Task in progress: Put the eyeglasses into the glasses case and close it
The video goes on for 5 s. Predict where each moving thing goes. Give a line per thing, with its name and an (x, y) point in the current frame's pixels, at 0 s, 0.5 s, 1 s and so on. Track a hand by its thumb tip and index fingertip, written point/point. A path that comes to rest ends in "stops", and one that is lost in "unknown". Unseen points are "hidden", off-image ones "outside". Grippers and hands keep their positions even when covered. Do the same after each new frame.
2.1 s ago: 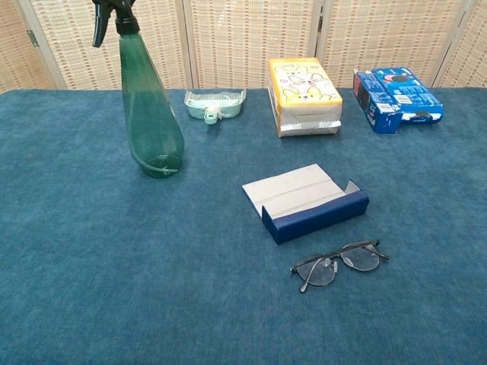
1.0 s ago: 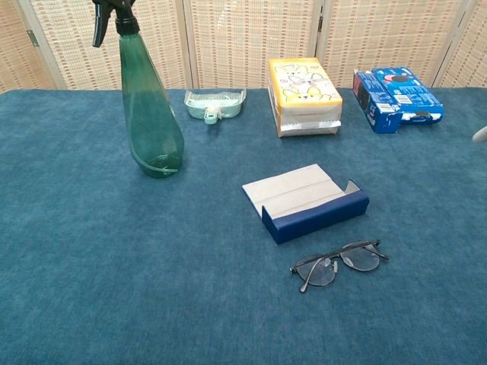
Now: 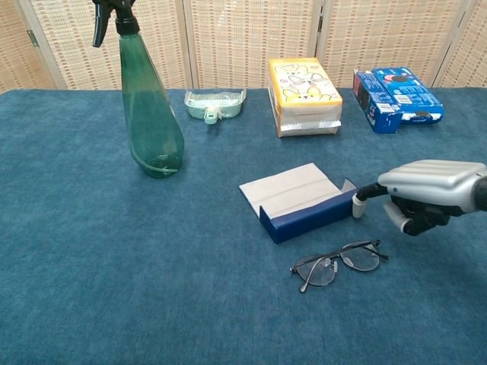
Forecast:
blue glasses case: (302, 202) (272, 196) (272, 196) (289, 201) (323, 211) (332, 211) (325, 218) (305, 237) (307, 233) (317, 214) (321, 203)
dark-framed eyeglasses: (339, 264) (339, 264) (339, 264) (344, 264) (355, 266) (357, 270) (362, 275) (378, 287) (379, 287) (385, 287) (385, 287)
robot hand: (387, 205)/(357, 216) (348, 176)/(323, 190) (317, 172)/(287, 186) (317, 190)/(297, 208) (371, 175)/(362, 201) (389, 148)/(366, 162) (347, 166)/(322, 172) (305, 187)/(276, 181) (324, 217)/(288, 168) (328, 187)/(297, 142) (321, 170)/(293, 129)

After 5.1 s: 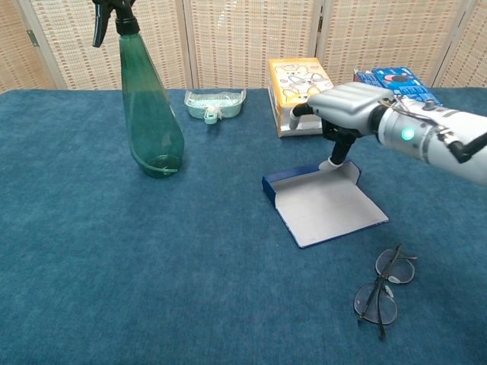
dark-framed eyeglasses: (385, 287) (385, 287) (385, 287) (385, 287) (384, 285) (377, 252) (354, 207) (325, 206) stops
robot hand: (320, 167)/(293, 128) (360, 211)/(330, 188) (402, 269)/(361, 247) (401, 283)/(370, 265) (383, 276)/(374, 273) (370, 245)/(366, 248) (353, 200)/(345, 197) (342, 197)/(320, 181) (349, 200)/(321, 182) (347, 209)/(319, 196) (346, 205)/(318, 191)

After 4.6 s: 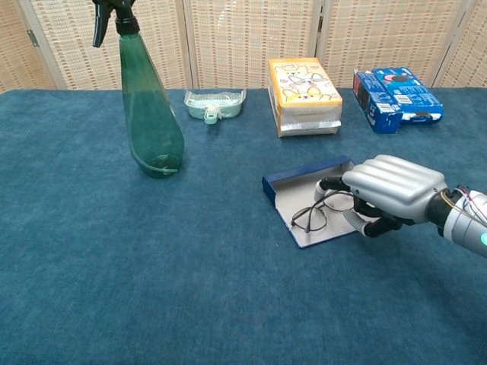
blue glasses case: (322, 202) (322, 202) (322, 202) (322, 202) (322, 202) (322, 202) (321, 201) (320, 200) (320, 200) (320, 200) (313, 194)
dark-framed eyeglasses: (326, 209) (326, 210) (326, 210) (327, 211) (327, 211) (315, 202) (311, 194) (307, 189) (307, 189) (307, 189) (300, 184)
robot hand: (345, 213)/(318, 200) (346, 202)/(317, 188) (358, 206)/(329, 195) (349, 214)/(321, 201) (362, 214)/(331, 202) (342, 210)/(314, 200) (340, 203)/(313, 190) (350, 204)/(320, 177) (372, 225)/(337, 178) (370, 227)/(336, 182) (361, 216)/(331, 180)

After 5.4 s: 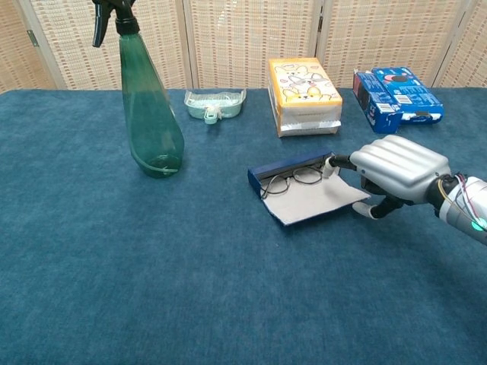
blue glasses case: (306, 187) (302, 181) (309, 188) (319, 202) (308, 204) (284, 195) (262, 187) (252, 185) stops
dark-framed eyeglasses: (292, 180) (292, 180) (299, 189) (309, 206) (298, 211) (275, 202) (256, 194) hidden hidden hidden hidden
robot hand: (354, 205)/(326, 177) (338, 195)/(322, 176) (341, 197)/(338, 191) (352, 201)/(348, 195) (337, 193)/(333, 189) (311, 181)/(308, 177) (285, 168)/(282, 163) (262, 160)/(259, 155) (260, 164)/(235, 136) (269, 177)/(226, 132) (280, 191)/(240, 156)

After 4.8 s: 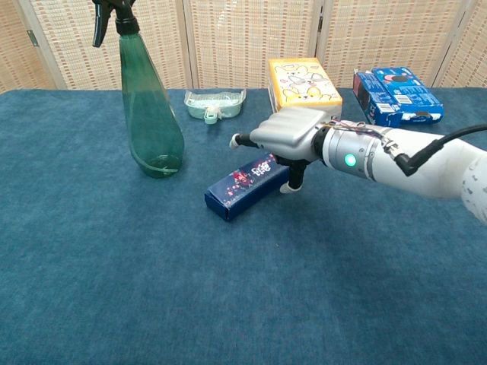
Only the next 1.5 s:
blue glasses case: (250, 186) (257, 190) (264, 193) (265, 193)
robot hand: (281, 190)/(232, 147) (279, 192)/(251, 169) (301, 186)/(256, 143) (377, 146)/(334, 87)

